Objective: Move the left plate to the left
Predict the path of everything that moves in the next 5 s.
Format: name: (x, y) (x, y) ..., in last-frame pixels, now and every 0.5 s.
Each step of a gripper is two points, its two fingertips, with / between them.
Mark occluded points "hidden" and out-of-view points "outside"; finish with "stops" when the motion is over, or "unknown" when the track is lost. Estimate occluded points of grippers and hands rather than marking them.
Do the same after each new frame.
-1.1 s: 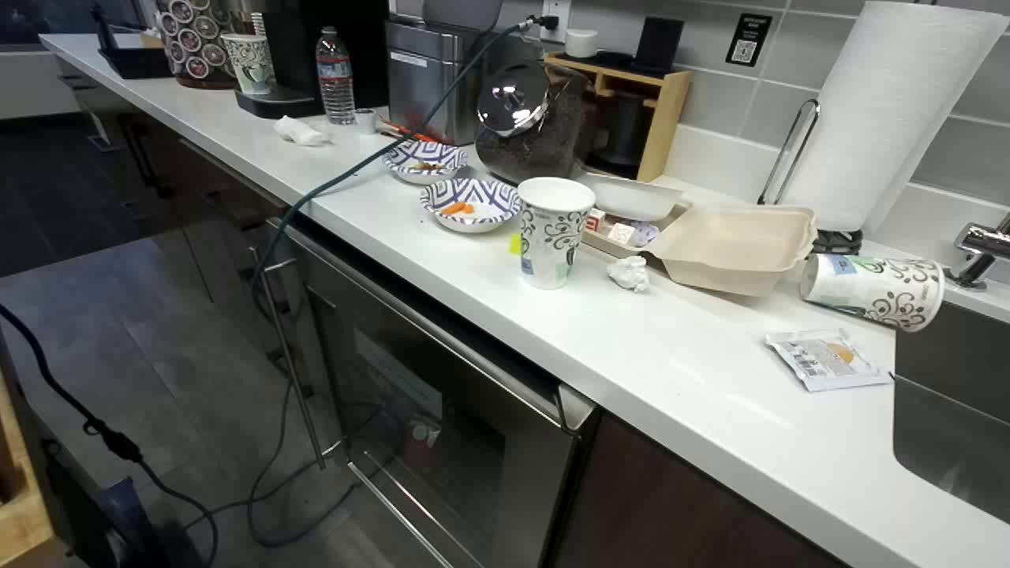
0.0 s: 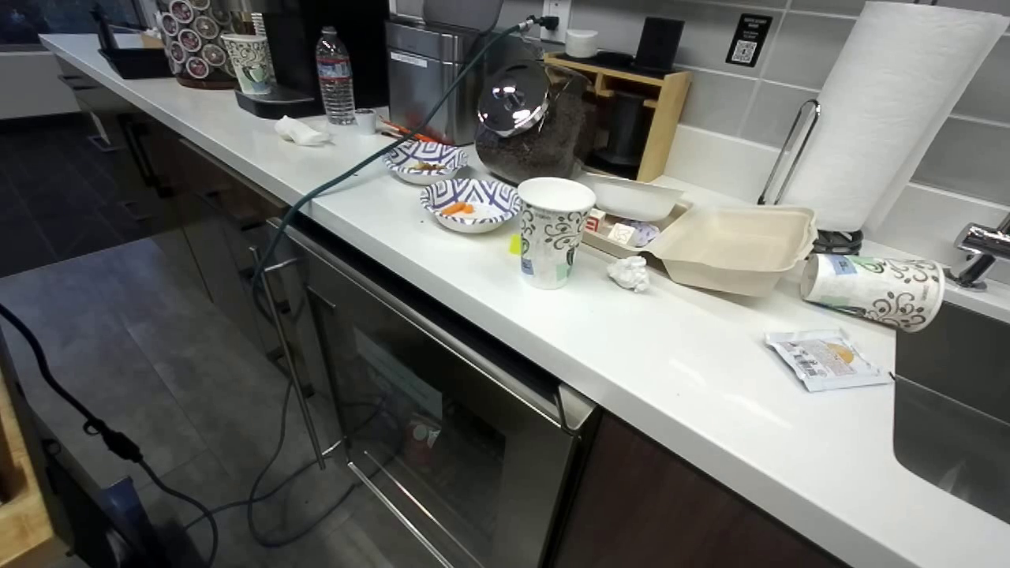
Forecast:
blue patterned paper plate: (425, 161) (425, 161) (425, 161) (425, 161) (425, 161) (425, 161) (427, 160) (435, 159) (437, 158) (438, 151) (426, 133)
gripper: outside (148, 40)/(155, 18) (186, 48)/(194, 24) (312, 119)/(326, 88) (363, 162)/(381, 128) (382, 182)/(402, 148) (409, 181)/(418, 164) (425, 170)/(426, 168) (432, 162)/(433, 161) (445, 145)/(445, 144) (424, 133)/(424, 132)

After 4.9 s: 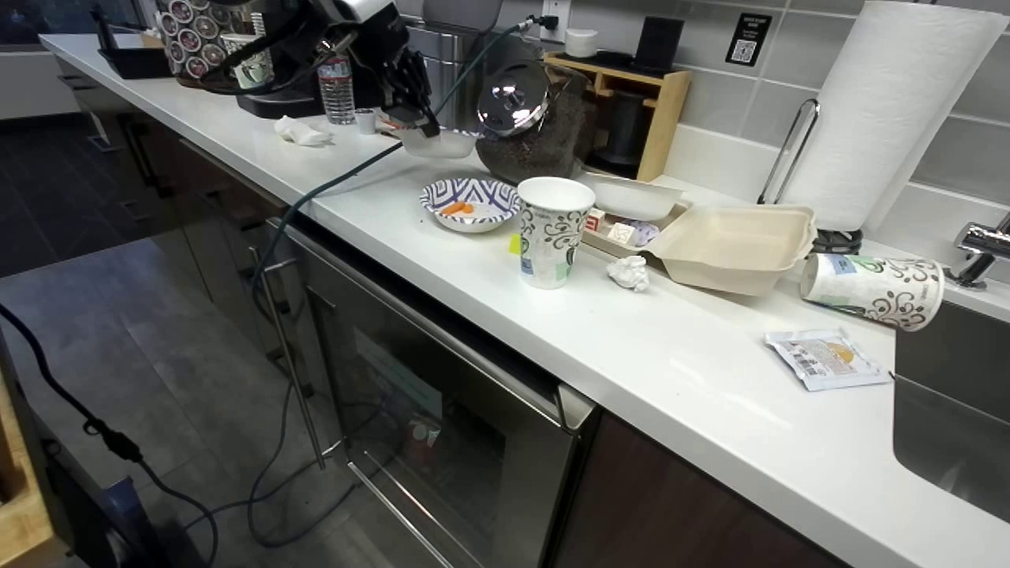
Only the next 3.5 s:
blue patterned paper plate: (437, 139) (394, 116) (350, 93) (346, 105) (342, 117) (341, 127) (348, 131) (353, 134)
gripper: (434, 135)/(434, 134) (402, 120)/(402, 119) (356, 93)/(356, 92) (297, 89)/(297, 88) (300, 113)/(300, 111) (334, 127)/(334, 126) (357, 146)/(357, 134) (363, 143)/(351, 105)

